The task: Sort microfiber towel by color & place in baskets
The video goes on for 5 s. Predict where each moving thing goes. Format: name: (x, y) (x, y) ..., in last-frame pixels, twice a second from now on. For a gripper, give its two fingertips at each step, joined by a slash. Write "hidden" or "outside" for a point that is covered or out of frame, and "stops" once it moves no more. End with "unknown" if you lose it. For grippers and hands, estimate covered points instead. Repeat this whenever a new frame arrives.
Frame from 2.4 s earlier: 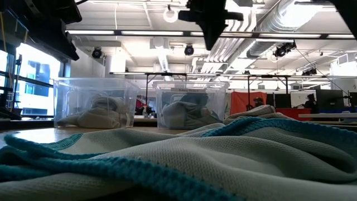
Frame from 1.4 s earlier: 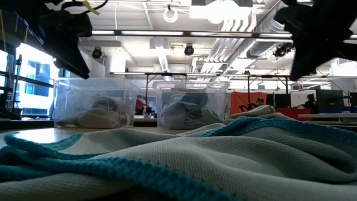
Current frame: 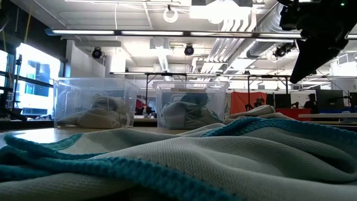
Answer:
beige microfiber towel: hidden hidden (22, 44) (58, 58) (86, 75) (92, 86) (98, 97) (96, 101) stops
robot's left gripper: outside outside outside (72, 13)/(72, 13) (102, 2)/(102, 2) (108, 23)/(108, 23) (110, 76)/(110, 76) (97, 92)/(99, 92) (98, 84)/(103, 84) (118, 54)/(121, 52) (124, 55)/(124, 55)
robot's right gripper: (291, 81)/(291, 81) (290, 81)/(290, 81) (286, 79)/(286, 79) (284, 78)/(284, 78) (277, 78)/(277, 78) (264, 82)/(264, 82) (257, 83)/(257, 83) (254, 84)/(255, 84) (254, 84)/(254, 84) (257, 88)/(257, 88) (242, 80)/(242, 80)

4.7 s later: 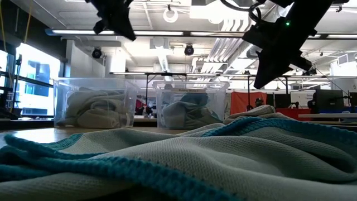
light blue towel with teal trim: (187, 160) (187, 160) (187, 160) (187, 160) (187, 160) (187, 159) (188, 104) (190, 56) (190, 50) (190, 67) (188, 81)
robot's left gripper: (133, 41)/(133, 41) (111, 73)/(111, 73) (84, 57)/(84, 57) (65, 42)/(65, 42) (63, 42)/(63, 42) (59, 41)/(59, 41) (59, 41)/(59, 41) (71, 44)/(71, 44) (86, 55)/(86, 55) (94, 63)/(94, 63) (95, 66)/(95, 66)
robot's right gripper: (255, 87)/(255, 87) (231, 63)/(231, 63) (202, 32)/(202, 32) (205, 39)/(205, 39) (213, 70)/(249, 78) (182, 157)/(254, 159) (209, 122)/(214, 123) (197, 22)/(198, 22) (195, 30)/(195, 30) (194, 56)/(195, 56) (185, 94)/(187, 94)

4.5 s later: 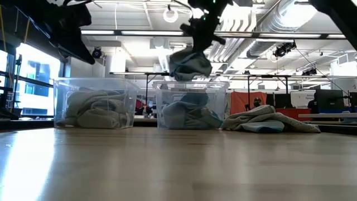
light blue towel with teal trim: (190, 67) (188, 81) (186, 95) stops
beige microfiber towel: (269, 118) (269, 118) (269, 118) (269, 118) (269, 118) (269, 118) (269, 119) (269, 119) (269, 119) (277, 99) (257, 55)
robot's right gripper: (194, 56)/(195, 56) (185, 94)/(187, 94) (184, 109)/(190, 110) (187, 80)/(194, 81) (205, 71)/(206, 71) (207, 68)/(207, 68) (248, 73)/(248, 73) (267, 101)/(277, 100) (260, 116)/(272, 117) (268, 82)/(268, 82) (255, 18)/(255, 18)

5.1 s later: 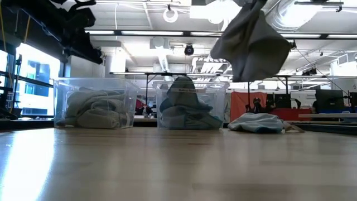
beige microfiber towel: (96, 103) (96, 103) (96, 103) (96, 103) (96, 103) (96, 103) (96, 103) (96, 103) (96, 104) (94, 110) (94, 110)
beige microfiber towel: (252, 46) (190, 56) (156, 53) (152, 46) (155, 42) (141, 39) (115, 38) (98, 50) (98, 80) (94, 94) (94, 94)
robot's left gripper: (101, 63)/(101, 63) (112, 46)/(109, 38) (131, 19)/(124, 1) (159, 20)/(160, 5) (172, 24)/(174, 17) (162, 25)/(162, 25) (132, 31)/(133, 31) (113, 41)/(113, 41) (112, 79)/(112, 79) (106, 108)/(107, 108) (105, 109)/(110, 109)
robot's right gripper: (253, 11)/(254, 11) (214, 11)/(214, 11) (154, 4)/(154, 4) outside outside (183, 14)/(186, 18) (203, 30)/(210, 35) (211, 46)/(221, 50) (209, 46)/(220, 51) (203, 43)/(215, 49) (201, 41)/(213, 48)

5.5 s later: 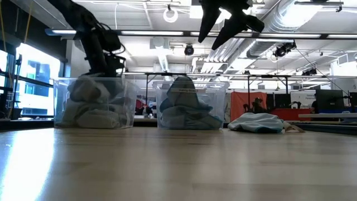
beige microfiber towel: (95, 91) (95, 74) (93, 77) (92, 80) (90, 84) (89, 87) (87, 90) (87, 92) (87, 94) stops
robot's left gripper: (107, 96)/(113, 95) (105, 69)/(110, 67) (98, 58)/(103, 58) (97, 84)/(102, 84) (100, 76)/(108, 75) (92, 70)/(103, 69) (90, 67)/(102, 66) (99, 62)/(106, 60) (113, 50)/(113, 50) (106, 62)/(106, 62) (107, 62)/(107, 62)
robot's right gripper: (200, 41)/(213, 48) (200, 41)/(212, 47) (200, 41)/(212, 47) (195, 37)/(207, 45) (195, 37)/(207, 45) (204, 50)/(215, 54) (207, 61)/(215, 62) (211, 66)/(220, 67) (250, 71)/(258, 68) (284, 100)/(290, 99) (269, 109)/(280, 110)

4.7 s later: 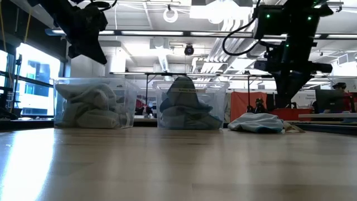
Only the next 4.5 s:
light blue towel with teal trim: (259, 123) (259, 123) (266, 121) (275, 119) (270, 115) (240, 105) (211, 96) (191, 90) stops
robot's right gripper: (281, 100)/(287, 100) (264, 107)/(278, 107) (259, 120)/(275, 119) (273, 135)/(275, 135) (277, 95)/(278, 95) (223, 24)/(224, 24) (194, 48)/(195, 49) (190, 90)/(193, 90) (183, 72)/(195, 76) (202, 47)/(213, 50)

